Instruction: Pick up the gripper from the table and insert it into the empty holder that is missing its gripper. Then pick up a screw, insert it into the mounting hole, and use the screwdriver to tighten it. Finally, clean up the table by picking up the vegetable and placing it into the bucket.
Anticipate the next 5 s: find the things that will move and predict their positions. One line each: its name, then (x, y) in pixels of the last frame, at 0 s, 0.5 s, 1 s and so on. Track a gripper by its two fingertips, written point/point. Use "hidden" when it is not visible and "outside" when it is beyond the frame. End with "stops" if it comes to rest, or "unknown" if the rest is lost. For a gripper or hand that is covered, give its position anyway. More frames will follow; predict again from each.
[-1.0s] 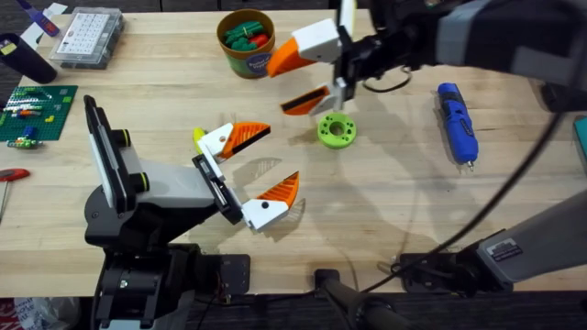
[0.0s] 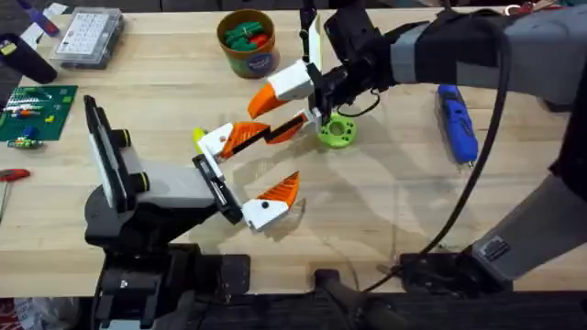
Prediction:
robot's right gripper: (253, 114)/(265, 136) (252, 123)/(259, 135) (256, 129)/(256, 129) (251, 132)/(251, 132) (246, 126)/(246, 126) (246, 127)/(246, 127) (238, 113)/(252, 137) (239, 112)/(253, 136) (265, 85)/(275, 115) (282, 69)/(295, 96) (300, 48)/(326, 65)

